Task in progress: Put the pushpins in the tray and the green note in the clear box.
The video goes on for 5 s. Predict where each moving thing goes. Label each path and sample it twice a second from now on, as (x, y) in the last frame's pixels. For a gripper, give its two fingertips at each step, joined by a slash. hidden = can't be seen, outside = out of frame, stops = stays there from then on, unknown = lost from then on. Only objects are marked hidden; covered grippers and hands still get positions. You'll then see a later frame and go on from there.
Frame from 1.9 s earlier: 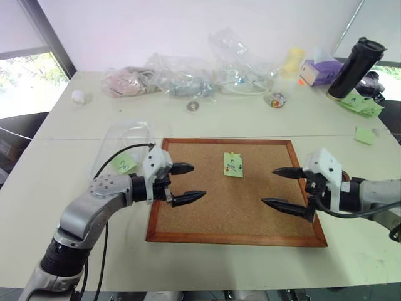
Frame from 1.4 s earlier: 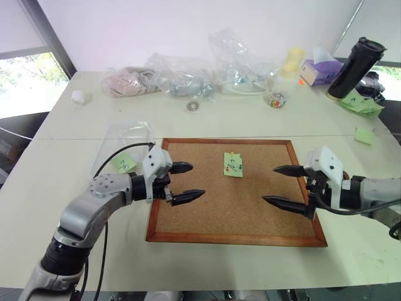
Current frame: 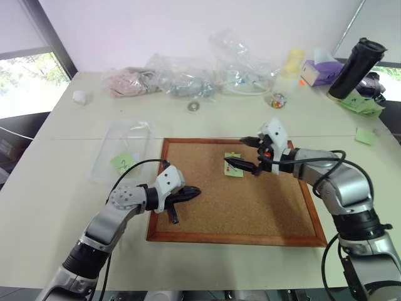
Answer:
yellow pushpin: (232, 154) (232, 154) (232, 154) (232, 154) hidden hidden hidden (341, 177) hidden hidden hidden
right gripper: (224, 159)/(239, 140) (224, 159)/(238, 144) (224, 159)/(237, 146) (229, 155)/(233, 152) (259, 139)/(262, 137) (312, 152)/(314, 150) (327, 172)/(329, 170) (319, 176)/(329, 170) (277, 174)/(293, 162) (236, 174)/(253, 158) (236, 173)/(246, 163)

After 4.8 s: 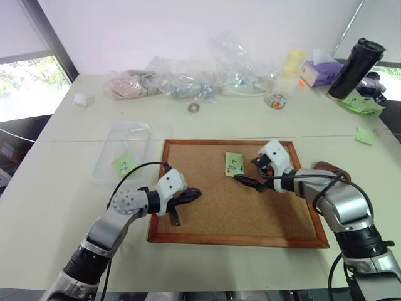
green pushpin: (242, 167) (242, 167) hidden hidden hidden (338, 172) hidden (336, 171) stops
right gripper: (234, 176)/(250, 161) (239, 169)/(241, 166) (251, 147)/(253, 145) (324, 160)/(326, 157) (324, 175)/(329, 172) (302, 176)/(323, 167) (239, 169)/(256, 154) (220, 178)/(236, 163) (222, 174)/(232, 165) (227, 171)/(229, 169) (233, 165)/(235, 163)

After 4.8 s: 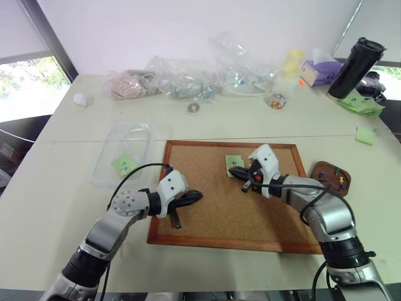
green note: (236, 167) (236, 167) (236, 167) (236, 167) (236, 167) (236, 167) (234, 166) (230, 164) (226, 163) (221, 162) (221, 162)
right gripper: (228, 170)/(231, 168) (239, 157)/(242, 155) (298, 168)/(300, 165) (308, 174)/(317, 167) (279, 177)/(295, 162) (244, 184)/(257, 165) (229, 179)/(241, 159) (227, 174)/(237, 158) (229, 171)/(235, 160) (231, 169)/(232, 162) (220, 172)/(227, 159)

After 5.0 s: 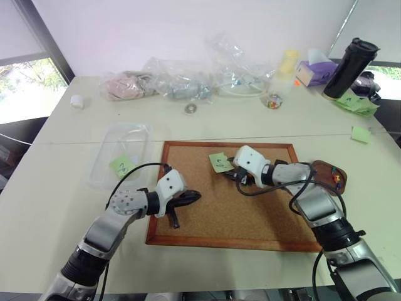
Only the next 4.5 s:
green note: (221, 162) (220, 159) (219, 154) (218, 163) (218, 171) (217, 175) (215, 168) (192, 138) (123, 115) (126, 167)
left gripper: (201, 196)/(199, 193) (201, 196)/(199, 193) (199, 189)/(197, 186) (205, 187)/(204, 173) (210, 185)/(212, 159) (217, 185)/(219, 166) (217, 175)/(216, 167) (194, 144)/(192, 141) (130, 120)/(124, 116) (130, 154)/(115, 145)
right gripper: (220, 172)/(227, 159) (219, 169)/(221, 166) (217, 161)/(219, 158) (218, 169)/(220, 166) (218, 177)/(222, 173) (217, 179)/(221, 175) (229, 169)/(233, 165) (242, 165)/(254, 153) (226, 175)/(235, 161) (223, 177)/(232, 162)

